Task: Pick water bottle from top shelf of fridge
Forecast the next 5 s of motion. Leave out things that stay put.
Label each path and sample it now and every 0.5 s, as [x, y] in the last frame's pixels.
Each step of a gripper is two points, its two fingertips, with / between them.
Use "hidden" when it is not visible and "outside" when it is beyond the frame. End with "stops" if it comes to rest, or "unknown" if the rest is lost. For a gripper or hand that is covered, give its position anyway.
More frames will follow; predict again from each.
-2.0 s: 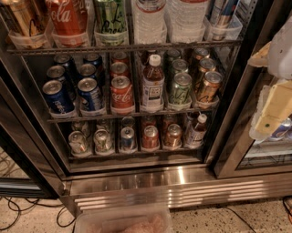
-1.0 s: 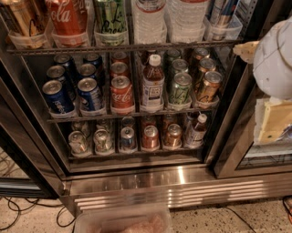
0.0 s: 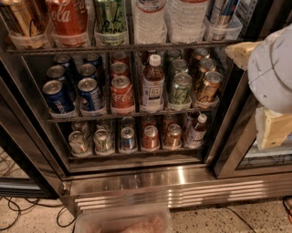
robot gripper: [226, 50]/[260, 148] [207, 65]/[261, 150] [198, 78]/[261, 153] [193, 89]/[259, 156] [188, 98]/[255, 157] [164, 106]/[241, 124] [141, 103]/[227, 93] [136, 96]/[225, 76] [131, 88]/[224, 59] [131, 76]/[225, 35] [125, 77]/[212, 30]

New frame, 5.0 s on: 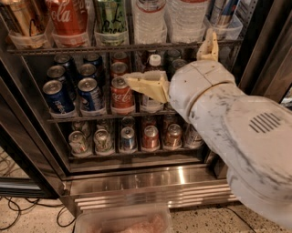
robot gripper: [125, 77]/[212, 30] [111, 75]/[189, 30] [103, 62]/[165, 25] [106, 50]/[160, 18] [111, 41]/[160, 16] [120, 34]/[154, 18] [133, 28]/[140, 24] [134, 26]/[140, 23] [135, 22]/[142, 19] [135, 19]/[142, 16] [136, 16]/[143, 13]

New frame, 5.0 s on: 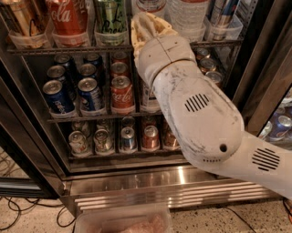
robot gripper: [136, 16]/[143, 13] [138, 14]/[145, 11] [140, 12]/[147, 9] [141, 12]/[148, 9] [131, 17]/[160, 3] [130, 17]/[160, 2] [130, 17]/[161, 2] [125, 20]/[172, 0] [122, 19]/[173, 0] [123, 14]/[172, 0] [127, 13]/[172, 0]

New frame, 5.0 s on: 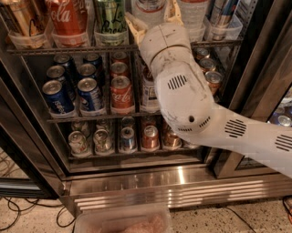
clear plastic water bottle: [149, 19] [150, 19] [150, 19] [148, 18] [146, 15] [146, 8] [149, 3] hidden hidden hidden [156, 3]
robot gripper: [127, 13]/[172, 0] [129, 16]/[170, 1] [131, 16]/[169, 4] [132, 15]/[166, 4] [130, 14]/[162, 1] [128, 4]/[162, 0] [130, 0]/[164, 0] outside outside outside outside

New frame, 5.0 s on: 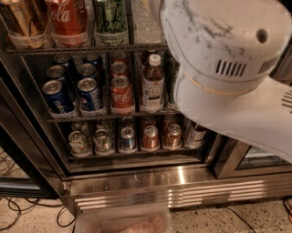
clear plastic water bottle: [156, 3] [153, 7] [151, 10] [152, 14] [153, 17] [154, 20] [154, 22] [153, 25] [154, 26] stops
robot gripper: outside outside outside outside outside [137, 6]/[176, 0] [138, 12]/[175, 0] [137, 19]/[173, 4] [138, 23]/[173, 8] [138, 25]/[173, 11] [138, 29]/[172, 14]

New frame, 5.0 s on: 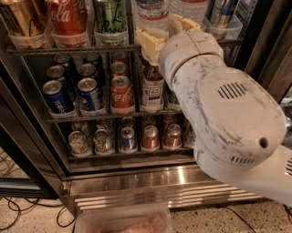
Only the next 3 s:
clear plastic water bottle: [153, 28] [153, 29] [153, 30] [153, 32] [152, 33] [152, 35] [152, 38]
robot gripper: [138, 29]/[172, 14] [138, 32]/[171, 18] [138, 36]/[171, 22] [138, 39]/[171, 25] [138, 42]/[170, 29] [138, 44]/[169, 33] [138, 47]/[168, 37]

